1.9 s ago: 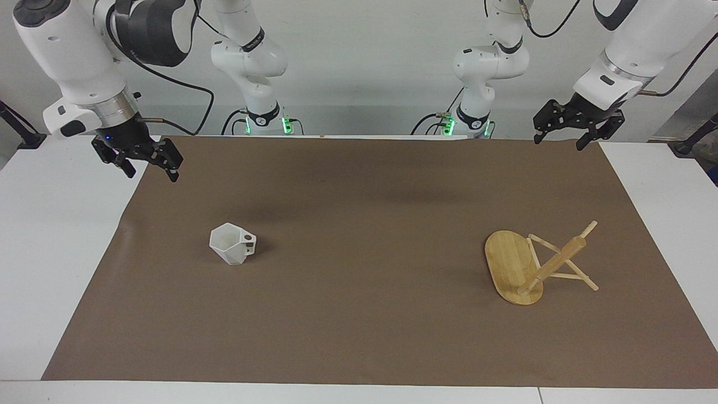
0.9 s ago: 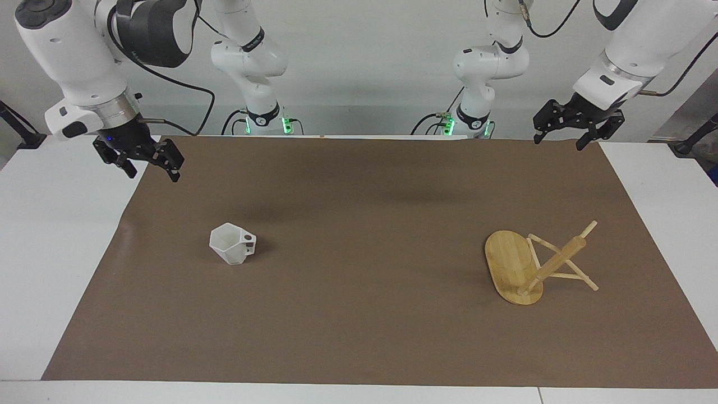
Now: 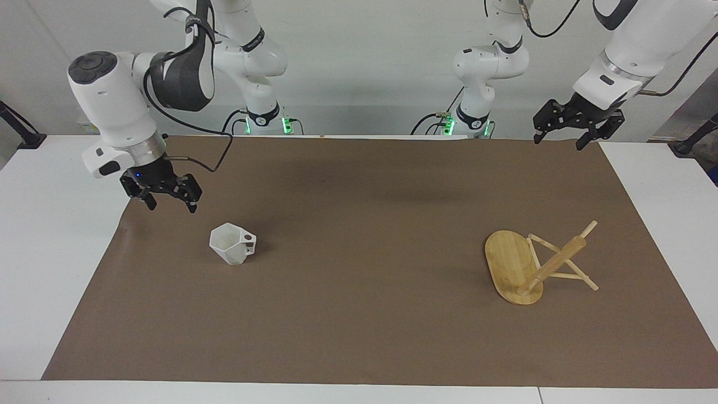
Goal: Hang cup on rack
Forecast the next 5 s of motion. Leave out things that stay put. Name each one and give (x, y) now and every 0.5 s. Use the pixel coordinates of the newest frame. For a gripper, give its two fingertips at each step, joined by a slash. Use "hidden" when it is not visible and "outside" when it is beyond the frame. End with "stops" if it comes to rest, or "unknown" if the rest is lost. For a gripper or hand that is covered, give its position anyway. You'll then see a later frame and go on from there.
white hexagonal cup: (232, 244) (232, 244) (232, 244) (232, 241) (233, 225) (244, 200) (297, 162) (375, 150) (439, 151) (451, 150) (454, 149)
robot's left gripper: (539, 140)/(579, 145) (539, 140)/(579, 145) (539, 140)/(579, 145) (539, 140)/(579, 145) (539, 140)/(579, 145) (539, 140)/(579, 145) (539, 140)/(579, 145) (539, 141)/(578, 146) (536, 151)/(578, 160) (524, 157)/(565, 173) (520, 152)/(559, 164)
robot's right gripper: (155, 208)/(193, 211) (184, 238)/(219, 239) (192, 241)/(224, 242) (204, 243)/(217, 243) (212, 239)/(214, 239) (221, 198)/(222, 197) (274, 166)/(275, 166) (356, 162)/(357, 161) (425, 162)/(426, 161) (434, 160)/(436, 159) (434, 160)/(436, 159)

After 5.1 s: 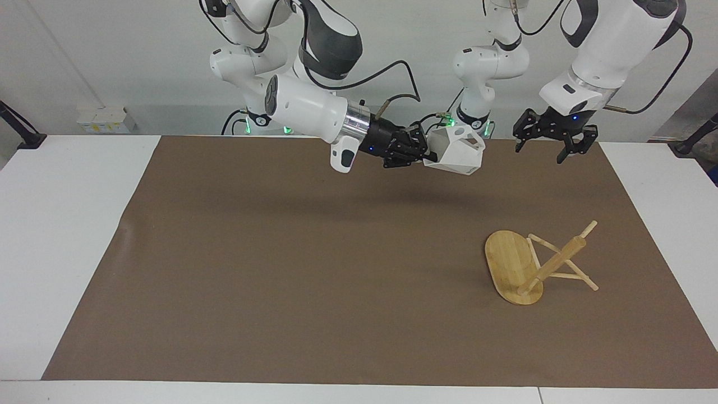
white hexagonal cup: (454, 149) (455, 148) (455, 148) (456, 148) (457, 148) (458, 148) (457, 149) (457, 149) (457, 148) (459, 147) (469, 163)
robot's left gripper: (520, 149)/(559, 159) (514, 153)/(549, 152) (511, 163)/(531, 148) (507, 172)/(509, 146) (508, 180)/(494, 149) (498, 183)/(481, 149) (476, 178)/(463, 144) (474, 176)/(461, 143) (470, 172)/(461, 147) (472, 171)/(462, 146) (489, 179)/(474, 154)

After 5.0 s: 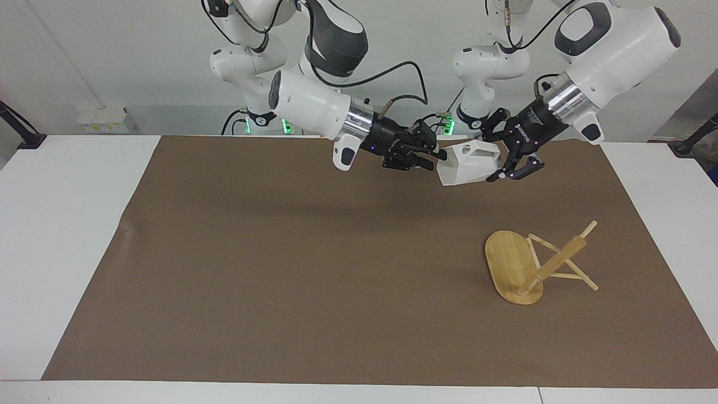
white hexagonal cup: (469, 163) (480, 181) (485, 197) (493, 212) (501, 225) (505, 234) (508, 237) (520, 241) (518, 241) (507, 240) (512, 241)
robot's left gripper: (489, 179)/(474, 154) (502, 193)/(483, 169) (505, 204)/(484, 182) (513, 214)/(489, 196) (521, 226)/(496, 211) (523, 234)/(498, 220) (523, 235)/(498, 222) (527, 235)/(503, 225) (528, 235)/(504, 226) (517, 234)/(492, 224) (519, 235)/(495, 225)
robot's right gripper: (434, 166)/(445, 157) (422, 174)/(446, 155) (386, 191)/(417, 170) (293, 208)/(329, 192) (198, 218)/(237, 204) (130, 195)/(174, 189) (132, 167)/(176, 165) (134, 162)/(176, 160) stops

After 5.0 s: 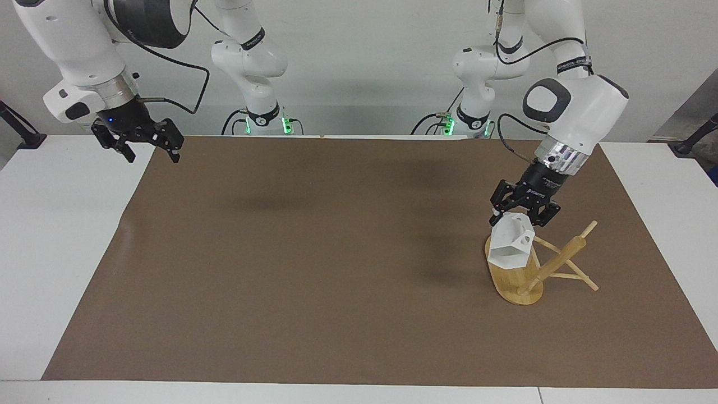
white hexagonal cup: (512, 241) (523, 244) (535, 262) stops
robot's left gripper: (519, 235)/(495, 225) (529, 237)/(505, 228) (541, 234)/(511, 225) (547, 215)/(512, 199) (545, 200)/(516, 174) (535, 193)/(528, 169) (539, 188)/(547, 170) (550, 184)/(576, 174) (552, 158)/(592, 158) (544, 140)/(586, 142) (545, 143)/(586, 145)

